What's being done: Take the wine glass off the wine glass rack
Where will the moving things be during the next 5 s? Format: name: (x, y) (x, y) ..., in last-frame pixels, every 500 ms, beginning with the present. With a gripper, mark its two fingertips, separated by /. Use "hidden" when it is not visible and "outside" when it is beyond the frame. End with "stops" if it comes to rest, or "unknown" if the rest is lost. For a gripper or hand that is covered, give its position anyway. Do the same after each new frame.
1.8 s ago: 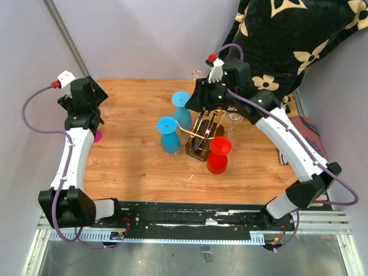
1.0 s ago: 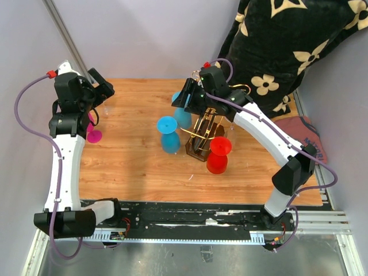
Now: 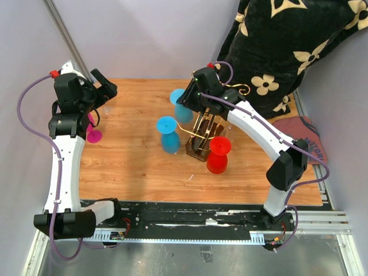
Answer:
light blue wine glass: (182, 108) (186, 105) (188, 103) (191, 100) (197, 97) (196, 94) (196, 99) (194, 103) (174, 91) (157, 79) (151, 92)
blue wine glass: (169, 136) (169, 136) (169, 136) (170, 128) (172, 122) stops
red wine glass: (219, 156) (219, 156) (219, 156) (213, 155) (209, 154) stops
gold wire wine glass rack: (209, 119) (209, 119) (209, 119) (212, 116) (214, 112) stops
robot's left gripper: (97, 97)/(115, 85) (98, 97)/(116, 85) (98, 97)/(116, 85) (99, 97)/(117, 85) (99, 97)/(117, 85) (99, 97)/(117, 85) (99, 97)/(117, 85) (102, 97)/(120, 86) (108, 96)/(125, 86) (99, 81)/(115, 69) (116, 81)/(127, 70)
robot's right gripper: (179, 101)/(184, 104) (183, 101)/(185, 102) (184, 100)/(185, 100) (189, 93)/(189, 93) (195, 91)/(195, 91) (193, 86)/(194, 86) (200, 88)/(200, 88) (193, 96)/(193, 96) (175, 76)/(175, 77) (160, 95)/(160, 95) (164, 115)/(164, 115)

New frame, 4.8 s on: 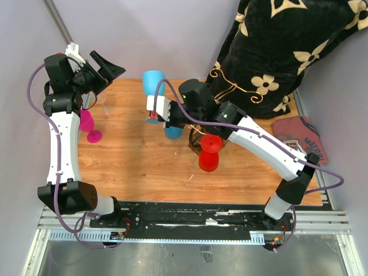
light blue wine glass: (154, 91) (146, 94) (140, 98) (137, 98) (133, 100) (129, 101) (130, 99) (131, 97) (128, 95) (131, 94) (136, 92)
robot's left gripper: (112, 81)/(124, 69) (120, 84)/(131, 75) (123, 88)/(135, 79) (118, 91)/(132, 82) (120, 95)/(134, 86) (123, 94)/(136, 85) (123, 94)/(136, 85) (126, 94)/(136, 86) (120, 91)/(133, 83) (124, 85)/(140, 79) (124, 85)/(139, 81)
robot's right gripper: (161, 117)/(161, 117) (161, 119)/(161, 119) (153, 126)/(153, 125) (152, 122)/(152, 122) (148, 124)/(148, 123) (144, 124)/(144, 124) (146, 123)/(145, 123) (146, 122)/(146, 122) (153, 134)/(149, 111) (170, 136)/(175, 109) (180, 146)/(187, 119)

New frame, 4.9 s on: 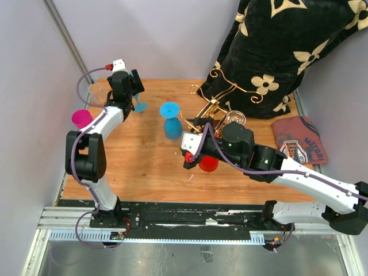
blue wine glass: (172, 121) (172, 121) (172, 121) (172, 121) (172, 121) (172, 121) (172, 121) (172, 121) (174, 119) (177, 116) (180, 115)
robot's left gripper: (123, 86)/(138, 81) (123, 78)/(138, 74) (124, 80)/(141, 75) (122, 79)/(139, 73) (122, 75)/(139, 68) (116, 75)/(134, 64) (111, 84)/(129, 72) (110, 86)/(129, 74) (112, 86)/(130, 74) stops
robot's right gripper: (180, 147)/(186, 120) (186, 143)/(195, 116) (196, 132)/(208, 107) (199, 128)/(215, 105) (191, 123)/(206, 113) (170, 126)/(178, 126) (164, 125)/(172, 128) (168, 117)/(174, 120) (173, 114)/(175, 115) (175, 113)/(175, 114) (181, 109)/(181, 109)

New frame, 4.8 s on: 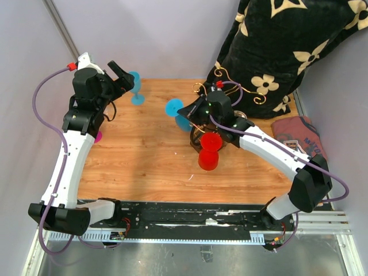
blue wine glass: (181, 116) (179, 113) (180, 108) (184, 113) (170, 125) (155, 129) (151, 126) (145, 124) (143, 122) (142, 120) (139, 119)
robot's left gripper: (114, 87)/(132, 76) (115, 87)/(133, 76) (114, 86)/(132, 76) (115, 89)/(133, 78) (116, 83)/(136, 75) (109, 96)/(129, 87) (127, 114)/(142, 106) (129, 114)/(144, 106) (123, 119)/(140, 111) (128, 123)/(143, 114) (130, 120)/(143, 110)
robot's right gripper: (179, 111)/(180, 111) (179, 106)/(179, 107) (178, 100)/(179, 100) (186, 109)/(186, 109) (171, 122)/(171, 122) (166, 163)/(166, 162) (168, 151)/(168, 151) (161, 148)/(161, 147) (159, 144)/(158, 143) (156, 143)/(156, 143) (153, 142)/(153, 141)

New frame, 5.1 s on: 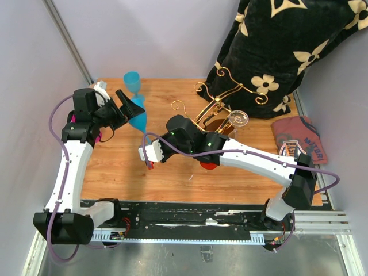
blue wine glass: (138, 119) (137, 120) (137, 120) (128, 115) (122, 109) (120, 107) stops
robot's left gripper: (130, 120)/(143, 109) (129, 116)/(143, 106) (130, 115)/(142, 106) (113, 108)/(128, 101) (109, 102)/(125, 98) (106, 102)/(122, 97) (106, 102)/(124, 96) (104, 99)/(122, 93) (99, 99)/(118, 91) (100, 99)/(119, 90) (102, 101)/(122, 93)
robot's right gripper: (153, 142)/(153, 142) (153, 143)/(153, 142) (157, 146)/(153, 130) (162, 141)/(164, 117) (171, 140)/(179, 113) (188, 131)/(203, 105) (208, 124)/(228, 105) (218, 133)/(237, 123) (225, 144)/(238, 142) (216, 146)/(225, 146) (219, 139)/(219, 139)

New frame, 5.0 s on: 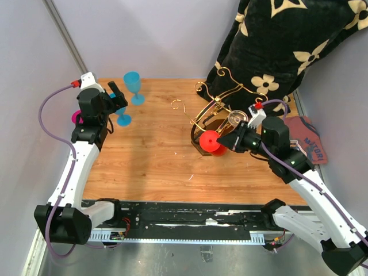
red wine glass: (214, 144) (215, 144) (219, 144) (220, 141) (208, 136) (173, 143) (164, 149) (153, 139) (150, 132) stops
robot's left gripper: (102, 101)/(122, 93) (105, 102)/(124, 94) (105, 103)/(125, 96) (107, 104)/(127, 97) (113, 99)/(132, 92) (125, 108)/(142, 100) (127, 113)/(144, 105) (132, 120)/(148, 113) (136, 132)/(151, 125) (140, 132)/(154, 124) (141, 131)/(154, 123)
robot's right gripper: (219, 139)/(219, 139) (218, 134)/(219, 134) (224, 130)/(224, 130) (223, 126)/(224, 127) (209, 123)/(209, 123) (168, 143)/(169, 142) (161, 168)/(161, 167) (156, 163)/(156, 162) (152, 157)/(152, 156) (150, 159)/(150, 158) (149, 161)/(149, 160)

